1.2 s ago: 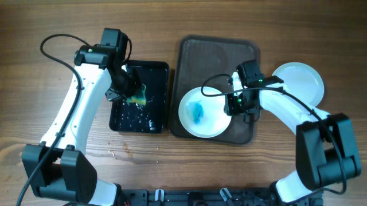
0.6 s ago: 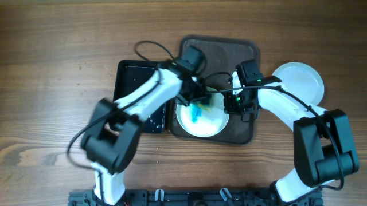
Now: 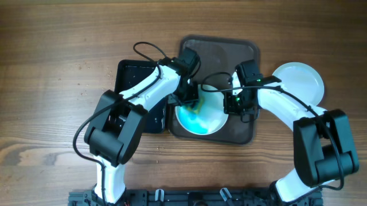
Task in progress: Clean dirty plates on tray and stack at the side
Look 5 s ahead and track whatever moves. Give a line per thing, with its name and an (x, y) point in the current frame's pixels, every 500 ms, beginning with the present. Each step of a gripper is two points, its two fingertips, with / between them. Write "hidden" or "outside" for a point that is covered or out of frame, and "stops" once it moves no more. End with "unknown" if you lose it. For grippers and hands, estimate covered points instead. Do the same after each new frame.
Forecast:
green and yellow sponge: (194, 105) (210, 121) (185, 113) (222, 101) (183, 102) (143, 99) (135, 108) stops
white round plate: (202, 110) (205, 110) (198, 106) (209, 101) (199, 105) (205, 96) (176, 87) (150, 78) (141, 62) (148, 66) (155, 71)
robot's left gripper: (191, 104)/(191, 104) (208, 123)/(208, 123) (181, 113)/(181, 113) (220, 105)/(220, 105) (179, 101)/(179, 101) (129, 111)/(144, 104) (94, 89)/(118, 71) (92, 94)/(118, 76) stops
robot's right gripper: (226, 110)/(226, 111) (229, 111)/(229, 111) (223, 111)/(223, 112) (233, 107)/(233, 107) (225, 109)/(225, 109) (230, 109)/(230, 109) (199, 69)/(199, 69) (171, 68)/(171, 68) (160, 55)/(160, 55) (159, 54)/(160, 54) (159, 51)/(159, 51)

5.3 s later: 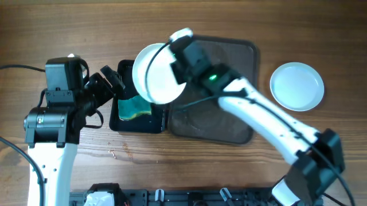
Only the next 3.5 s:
white round plate: (159, 73) (270, 85) (295, 88) stops
robot's left gripper: (92, 94)/(118, 76) (92, 94)/(118, 76) (92, 95)/(118, 76) (92, 95)/(118, 76) (92, 95)/(118, 76) (92, 95)/(118, 76) (91, 105)/(119, 102) (103, 111)/(128, 108)
robot's right gripper: (184, 58)/(184, 58) (321, 92)/(322, 93) (266, 81)/(278, 82) (277, 80)/(313, 78) (267, 102)/(289, 106) stops

